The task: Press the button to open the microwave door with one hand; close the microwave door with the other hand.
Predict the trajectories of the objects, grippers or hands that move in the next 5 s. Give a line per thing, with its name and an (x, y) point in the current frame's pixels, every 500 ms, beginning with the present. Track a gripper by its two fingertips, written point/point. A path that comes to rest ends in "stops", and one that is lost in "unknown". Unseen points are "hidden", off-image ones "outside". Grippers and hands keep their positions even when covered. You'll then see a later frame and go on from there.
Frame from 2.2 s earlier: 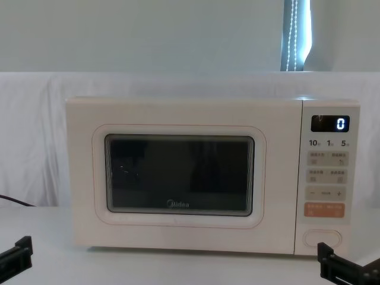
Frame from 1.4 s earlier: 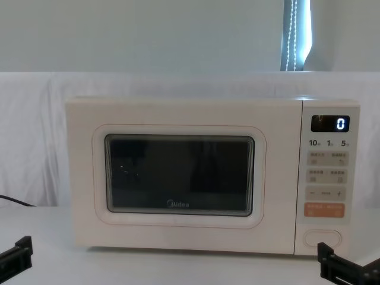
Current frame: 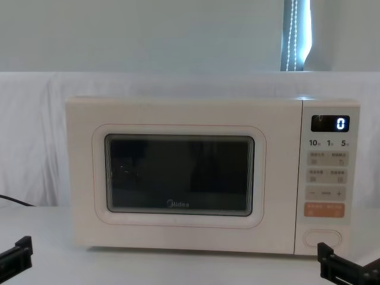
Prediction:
right gripper: (322, 248)/(379, 236) (330, 246)/(376, 236) (345, 243)/(365, 240) (354, 243)/(360, 242) (354, 239)/(360, 238) (354, 235)/(360, 234) (351, 233)/(356, 231) (346, 230)/(351, 229) (339, 235)/(344, 233) (330, 240)/(335, 238) (323, 241)/(328, 239)

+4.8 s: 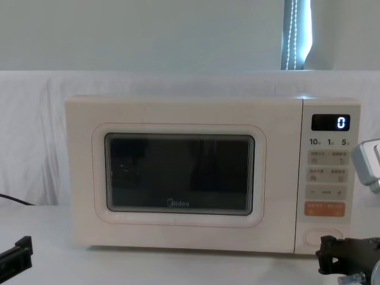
microwave door with dark window: (184, 175) (184, 175) (184, 175) (184, 175) (184, 175) (184, 175) (159, 185) (134, 194) (105, 199) (75, 201) (75, 201)
right gripper: (324, 241)/(329, 240) (322, 240)/(327, 238) (322, 239)/(327, 237) (322, 238)/(327, 236) (322, 236)/(327, 235) (322, 236)/(327, 235) (316, 236)/(321, 234) (310, 235)/(315, 233) (311, 237)/(316, 235) (316, 240)/(322, 239) (331, 241)/(344, 237)

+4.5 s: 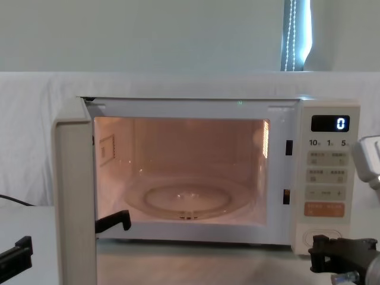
right gripper: (316, 240)/(322, 239) (331, 241)/(344, 237) (345, 241)/(367, 235) (356, 242)/(379, 234) (362, 245)/(379, 235) (368, 247)/(379, 237) (372, 249)/(379, 237) stops

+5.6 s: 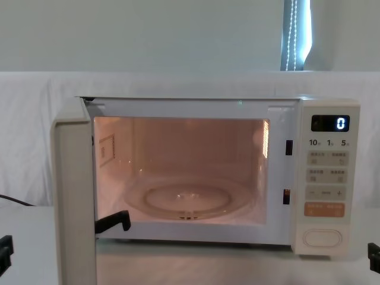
microwave door with dark window: (75, 201) (75, 201) (75, 201) (75, 201) (89, 200) (103, 199) (117, 199) (154, 196) (175, 191) (183, 186) (185, 182)
left gripper: (9, 241)/(0, 239) outside outside outside outside outside (91, 140)/(88, 137) (129, 152)/(125, 149) (155, 134)/(151, 131) (176, 121)/(172, 118) (182, 118)/(178, 115)

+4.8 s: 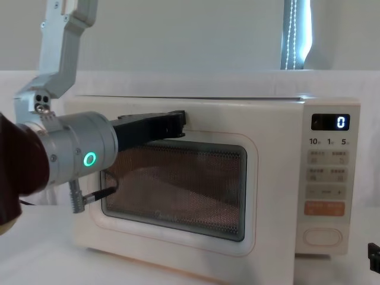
microwave door with dark window: (185, 183) (186, 180) (186, 176) (185, 176) stops
left gripper: (183, 118)/(179, 116) (180, 118)/(177, 115) (185, 119)/(182, 117) (184, 120)/(180, 117) (182, 120)/(179, 117) (179, 118)/(176, 116) (170, 111)/(167, 108) (148, 116)/(137, 113) (108, 141)/(76, 137) (68, 166)/(15, 161) (42, 195)/(0, 191)

